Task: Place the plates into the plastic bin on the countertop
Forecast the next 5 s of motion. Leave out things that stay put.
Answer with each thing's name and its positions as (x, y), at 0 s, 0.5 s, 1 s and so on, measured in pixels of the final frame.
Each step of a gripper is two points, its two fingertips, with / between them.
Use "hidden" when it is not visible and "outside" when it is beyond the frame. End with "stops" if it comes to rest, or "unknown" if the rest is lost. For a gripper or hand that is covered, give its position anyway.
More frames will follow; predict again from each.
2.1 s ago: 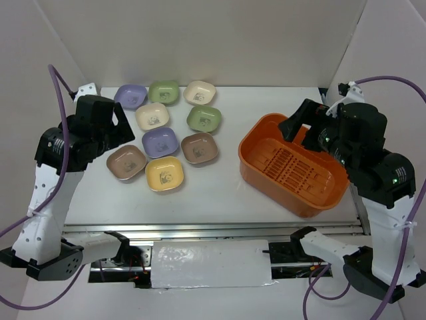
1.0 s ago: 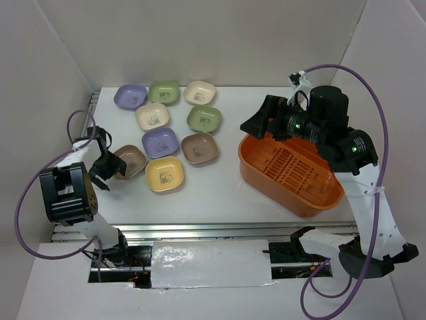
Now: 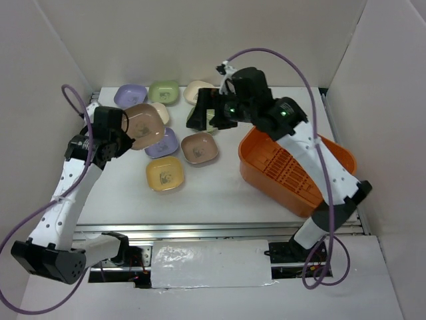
brown square plate: (143, 126) (183, 124) (194, 124) (219, 126) (261, 129) (272, 140) (270, 153) stops
yellow square plate: (164, 174) (164, 174) (164, 174) (164, 174) (164, 174) (164, 174) (164, 174) (165, 173) (166, 170) (173, 166) (182, 153)
robot's left gripper: (129, 143)/(129, 143) (178, 138)/(178, 138) (178, 137)/(178, 137) (181, 135)/(181, 135) (150, 122)/(172, 110) (129, 144)/(150, 131) (135, 169)/(155, 157) (141, 182)/(157, 174) (151, 181)/(151, 181) (153, 173)/(153, 173) (155, 171)/(164, 168)
robot's right gripper: (188, 124)/(210, 122) (190, 127)/(213, 128) (216, 113)/(240, 118) (217, 127)/(220, 128) (256, 133)/(256, 133) (293, 157)/(293, 157) (277, 144)/(292, 160) (270, 108)/(289, 123) (242, 125)/(264, 133) (189, 165)/(211, 163) (195, 162)/(195, 162)

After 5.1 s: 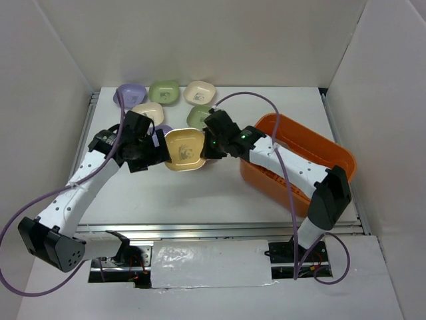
yellow square plate: (185, 149) (240, 130) (262, 146) (272, 153) stops
purple square plate: (158, 141) (158, 141) (158, 141) (160, 141) (166, 144) (172, 145) (188, 141) (249, 138) (280, 144) (272, 151) (272, 151)
robot's left gripper: (147, 167)/(170, 160) (133, 146)/(154, 135) (128, 151)/(148, 140) (139, 158)/(156, 148) (146, 156)/(146, 156) (153, 156)/(153, 156) (158, 154)/(164, 152) (143, 134)/(165, 123) (164, 154)/(184, 147) (172, 155)/(187, 150) (178, 154)/(178, 154)
robot's right gripper: (204, 154)/(204, 154) (292, 135)/(292, 135) (279, 150)/(288, 158) (279, 120)/(298, 136) (268, 119)/(287, 132) (198, 141)/(219, 145) (196, 144)/(196, 144) (278, 135)/(278, 135) (291, 154)/(298, 160) (288, 118)/(307, 134) (239, 140)/(259, 145)

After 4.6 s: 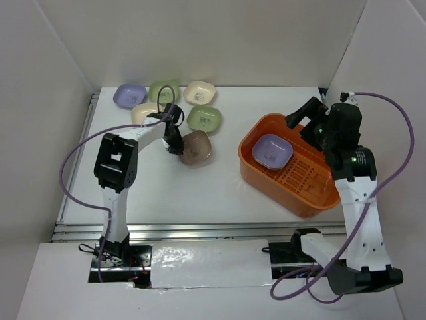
brown square plate: (195, 147) (195, 154) (193, 157) (250, 136) (273, 141) (272, 150) stops
green square plate: (204, 119) (204, 119) (204, 119) (204, 119) (204, 119) (204, 119) (204, 119) (205, 125) (203, 134) (204, 137) (244, 125)
robot's left gripper: (179, 154)/(182, 153) (177, 156)/(177, 156) (178, 153)/(179, 152) (149, 138)/(172, 129) (160, 138)/(181, 131) (172, 139)/(190, 132) (180, 133)/(193, 121) (191, 131)/(191, 131) (183, 139)/(183, 139) (172, 146)/(175, 146) (120, 122)/(142, 107)
robot's right gripper: (287, 117)/(306, 133) (228, 145)/(248, 149) (207, 154)/(214, 154) (260, 130)/(260, 130) (292, 148)/(295, 151) (289, 118)/(307, 134) (270, 137)/(288, 150) (267, 127)/(285, 139) (222, 135)/(243, 142) (211, 145)/(212, 145) (269, 129)/(269, 129)

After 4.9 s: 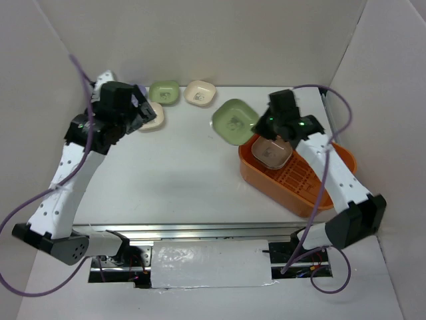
green square plate: (236, 122) (281, 138) (272, 149) stops
cream square plate: (147, 115) (147, 115) (147, 115) (147, 115) (178, 134) (187, 133) (221, 122) (257, 139) (273, 149) stops
robot's left gripper: (128, 124)/(151, 112) (122, 149)/(141, 136) (117, 134)/(134, 121) (134, 126)/(137, 124) (160, 140)/(160, 140) (168, 137)/(168, 137) (144, 123)/(168, 114) (125, 127)/(147, 116) (122, 129)/(142, 117) (113, 140)/(122, 122) (126, 123)/(127, 105)
robot's right gripper: (255, 130)/(255, 130) (299, 149)/(300, 149) (287, 122)/(306, 137) (277, 121)/(296, 134) (235, 123)/(255, 131) (199, 128)/(217, 132) (235, 131)/(235, 131) (298, 149)/(298, 149) (283, 130)/(300, 146) (274, 131)/(291, 144) (262, 138)/(277, 149)

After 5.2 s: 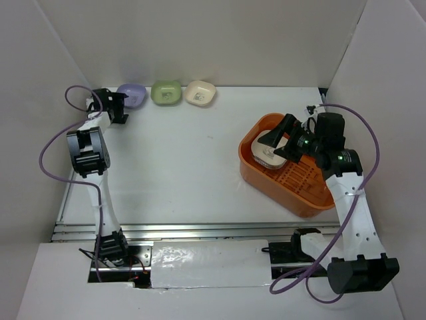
purple square plate: (130, 96) (144, 107) (161, 120) (178, 133) (208, 136) (248, 141) (273, 143) (272, 147) stops
robot's left gripper: (127, 115)/(127, 97) (129, 110)/(129, 110) (132, 110)/(132, 110) (162, 144)/(162, 144) (153, 156)/(171, 148) (115, 124)/(135, 108) (127, 133)/(146, 119) (134, 126)/(144, 110) (158, 117)/(162, 101) (160, 107)/(162, 100) (155, 108)/(155, 108)
robot's right gripper: (259, 139)/(274, 150) (257, 126)/(273, 138) (224, 113)/(242, 121) (193, 133)/(214, 135) (200, 151)/(200, 151) (275, 142)/(275, 142) (280, 157)/(282, 161) (270, 134)/(283, 152) (248, 134)/(262, 146) (247, 118)/(261, 130) (250, 116)/(265, 128)

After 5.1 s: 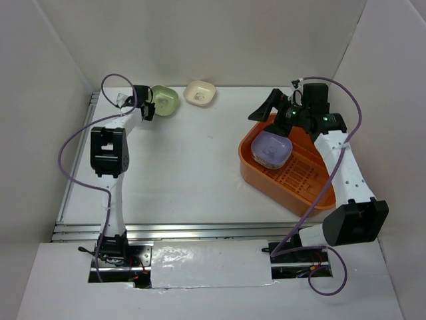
green square plate: (162, 101) (177, 113) (180, 146) (184, 159) (254, 143) (273, 142) (272, 146) stops
cream square plate: (200, 93) (200, 93) (200, 93) (200, 93) (200, 93) (200, 93) (200, 93) (200, 93) (200, 93) (197, 91) (182, 89)
robot's left gripper: (153, 112)/(153, 112) (160, 123)/(160, 123) (160, 155)/(160, 155) (163, 159)/(163, 159) (119, 126)/(142, 115) (146, 140)/(165, 130) (167, 144)/(179, 130) (187, 127)/(190, 110) (195, 110)/(199, 96) (191, 104)/(191, 104) (168, 99)/(168, 99)
robot's right gripper: (249, 117)/(264, 128) (221, 133)/(241, 136) (208, 142)/(230, 138) (202, 155)/(202, 155) (269, 145)/(269, 145) (291, 150)/(296, 155) (281, 112)/(298, 129) (263, 129)/(277, 143) (257, 133)/(269, 146) (257, 132)/(269, 144) (244, 118)/(261, 126)

